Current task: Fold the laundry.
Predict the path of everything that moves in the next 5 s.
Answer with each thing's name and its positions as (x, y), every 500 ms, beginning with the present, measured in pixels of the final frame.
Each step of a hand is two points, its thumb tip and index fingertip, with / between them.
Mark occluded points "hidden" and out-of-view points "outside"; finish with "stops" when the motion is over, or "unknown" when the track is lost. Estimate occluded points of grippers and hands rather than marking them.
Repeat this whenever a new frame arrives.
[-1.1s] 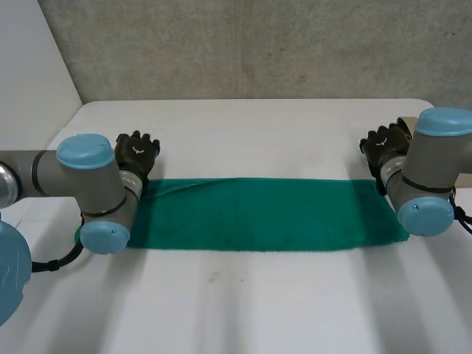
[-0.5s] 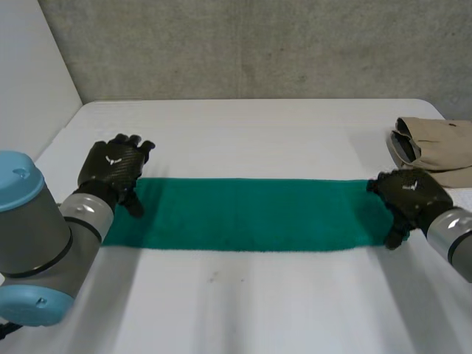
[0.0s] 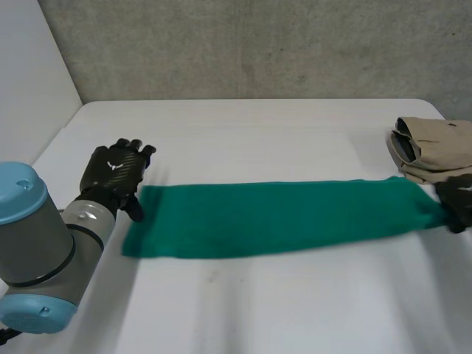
green towel: (280, 218) (271, 211) (259, 222) (247, 230) (237, 228) (229, 227) (227, 228) (226, 229) (226, 229) (227, 224) (265, 203)
left robot hand: (139, 218)/(153, 149) (137, 213)/(150, 142) (156, 215)/(173, 144) (176, 220)/(194, 149) (195, 238)/(207, 173) (210, 245)/(220, 183) (210, 208)/(232, 137) (211, 185)/(241, 107) (213, 193)/(243, 117) (214, 195)/(243, 119) (214, 197)/(244, 121)
right robot hand: (453, 227)/(439, 194) (268, 199)/(231, 153) (291, 206)/(265, 166) (304, 214)/(288, 176) (284, 227)/(268, 176) (268, 240)/(251, 179) (264, 257)/(243, 191) (254, 272)/(230, 205) (233, 283)/(208, 221) (235, 269)/(214, 210) (274, 233)/(259, 188)

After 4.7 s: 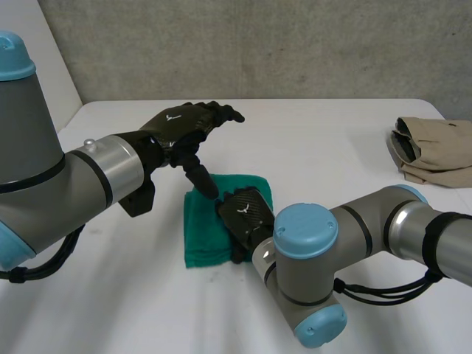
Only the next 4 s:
green towel: (229, 220) (290, 192) (369, 135) (411, 90) (444, 48) (451, 68) (446, 96) (458, 76) (445, 129)
left robot hand: (214, 195)/(243, 120) (215, 198)/(244, 122) (216, 206)/(245, 133) (217, 210)/(246, 138) (217, 212)/(246, 142) (218, 216)/(246, 146) (218, 218)/(246, 149) stops
right robot hand: (237, 260)/(218, 204) (299, 215)/(285, 178) (382, 139)/(366, 103) outside outside outside (451, 146)/(432, 119) outside (469, 143)/(462, 114)

